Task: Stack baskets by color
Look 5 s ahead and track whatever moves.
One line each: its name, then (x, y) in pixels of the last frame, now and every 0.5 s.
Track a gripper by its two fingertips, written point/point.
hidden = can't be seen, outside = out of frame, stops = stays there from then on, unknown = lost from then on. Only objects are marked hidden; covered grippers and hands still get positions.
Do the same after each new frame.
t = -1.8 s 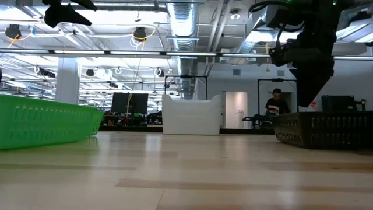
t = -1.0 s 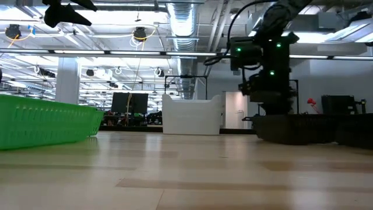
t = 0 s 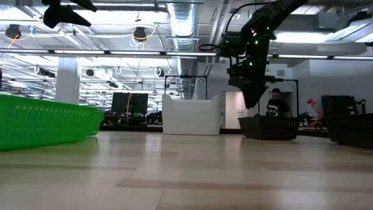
black plastic basket: (356, 131) (356, 131) (356, 131) (356, 131) (358, 131) (356, 122) (324, 114) (292, 105) (272, 104) stops
robot's left gripper: (91, 26)/(97, 13) (88, 30)/(93, 19) (90, 27)/(92, 14) (89, 27)/(92, 14) (89, 28)/(93, 15) (90, 28)/(95, 16) (96, 18)/(100, 7) (96, 18)/(100, 6) (94, 21)/(98, 9) (94, 21)/(99, 9) (93, 24)/(97, 12)
robot's right gripper: (247, 108)/(252, 107) (296, 94)/(300, 90) (325, 82)/(343, 75) (335, 122)/(355, 116) (354, 134)/(360, 133) (350, 122)/(351, 122) (297, 70)/(298, 70) (257, 89)/(258, 89) (257, 107)/(257, 107) (253, 108)/(254, 108) (254, 110)/(255, 110)

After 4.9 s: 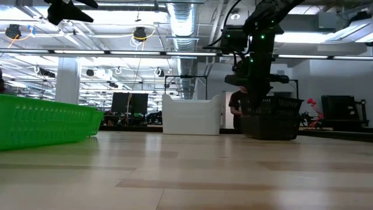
black plastic basket: (270, 128) (268, 128) (268, 128) (268, 128) (265, 128) (260, 127) (255, 127) stops
black plastic basket: (272, 107) (272, 105) (269, 102) (270, 119) (266, 120) (261, 122) (256, 125) stops
robot's right gripper: (254, 109)/(255, 109) (252, 106)/(253, 106) (250, 102)/(250, 102) (250, 122)/(251, 122) (248, 123)/(253, 122) (240, 122)/(250, 121) (233, 104)/(246, 105) (286, 76)/(300, 76) outside outside outside

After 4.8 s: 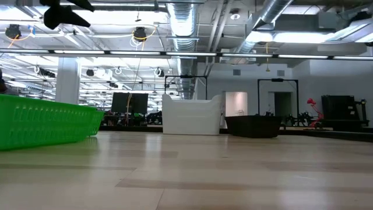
black plastic basket: hidden hidden hidden (330, 123) (293, 102) (266, 74) (258, 99) (258, 109) (254, 113) (251, 111) (251, 111)
robot's left gripper: (91, 27)/(95, 13) (90, 27)/(94, 14) (90, 27)/(95, 13) (90, 27)/(95, 13) (90, 28)/(95, 14) (90, 28)/(94, 14) (90, 28)/(94, 14) (89, 29)/(94, 15) (89, 29)/(94, 15) (88, 29)/(93, 15) (84, 33)/(89, 20)
robot's right gripper: outside outside outside (313, 126)/(313, 125) (268, 96)/(268, 96) (246, 65)/(246, 65) (240, 97)/(241, 97) (242, 115)/(243, 115) (235, 112)/(239, 112) (223, 102)/(227, 103) (244, 92)/(248, 91)

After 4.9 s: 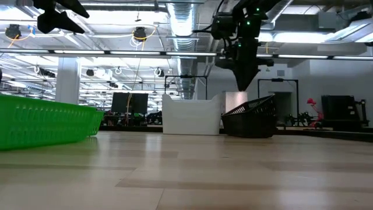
black plastic basket: (251, 111) (251, 111) (251, 124) stops
green plastic basket: (73, 122) (73, 122) (73, 122) (73, 122) (75, 123) (79, 123) (84, 123) (86, 124) (90, 124) (109, 124) (126, 124)
robot's left gripper: (84, 33)/(89, 19) (85, 33)/(90, 20) (84, 33)/(90, 20) (85, 33)/(90, 17) (89, 66)/(94, 61) (96, 93)/(96, 95) (109, 112)/(109, 117) (154, 102)/(158, 105) (100, 75)/(99, 74) (87, 118)/(88, 121) (158, 120)/(165, 118)
robot's right gripper: (240, 91)/(244, 90) (249, 101)/(259, 99) (256, 107)/(259, 106) (263, 76)/(264, 76) (268, 75)/(271, 76) (272, 80)/(276, 81) (274, 78)/(277, 78) (272, 76)/(275, 77) (271, 75)/(274, 76) (270, 72)/(273, 73) (260, 68)/(263, 70)

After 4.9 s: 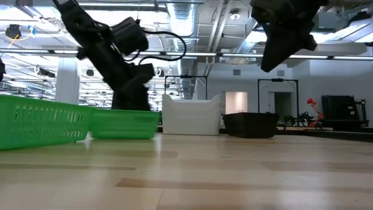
green plastic basket: (42, 122) (42, 122) (42, 122) (42, 122) (43, 121) (50, 105) (74, 64) (157, 67) (156, 89) (156, 100) (156, 111)
green plastic basket: (124, 124) (134, 124) (145, 124) (154, 124) (154, 124) (155, 124) stops
robot's left gripper: (148, 121)/(154, 120) (190, 79)/(197, 71) outside outside outside outside outside outside outside stops
robot's right gripper: (262, 69)/(265, 71) (256, 67)/(260, 69) (188, 51)/(192, 55) (82, 60)/(95, 67) (69, 111)/(83, 114) (91, 124)/(93, 124) (121, 72)/(121, 72) (179, 72)/(180, 72) (181, 98)/(182, 98) (183, 113)/(186, 114) (183, 109)/(190, 112)

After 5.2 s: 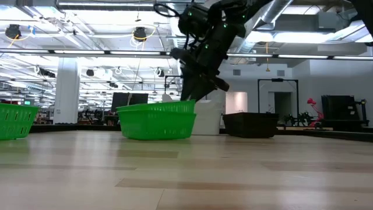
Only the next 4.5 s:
green plastic basket: (156, 116) (156, 118) (156, 120) (159, 121) (167, 122) stops
green plastic basket: (157, 125) (157, 125) (156, 125) (159, 125) (167, 125) stops
green plastic basket: (13, 121) (13, 121) (13, 121) (13, 121) (13, 121) (13, 121) (13, 121) (18, 122) (49, 122) (68, 122)
robot's left gripper: outside outside outside (76, 5)/outside (53, 17)/(57, 4) (3, 61)/(1, 59) (9, 98)/(10, 98) (24, 114)/(26, 113) (108, 114)/(113, 106) (135, 43)/(137, 13)
robot's right gripper: (181, 101)/(189, 105) (180, 87)/(189, 91) (138, 42)/(145, 51) (156, 111)/(161, 113) (185, 116)/(189, 115) (185, 87)/(190, 88) (191, 38)/(195, 41) (194, 26)/(198, 30) (194, 24)/(198, 28) (199, 38)/(202, 41)

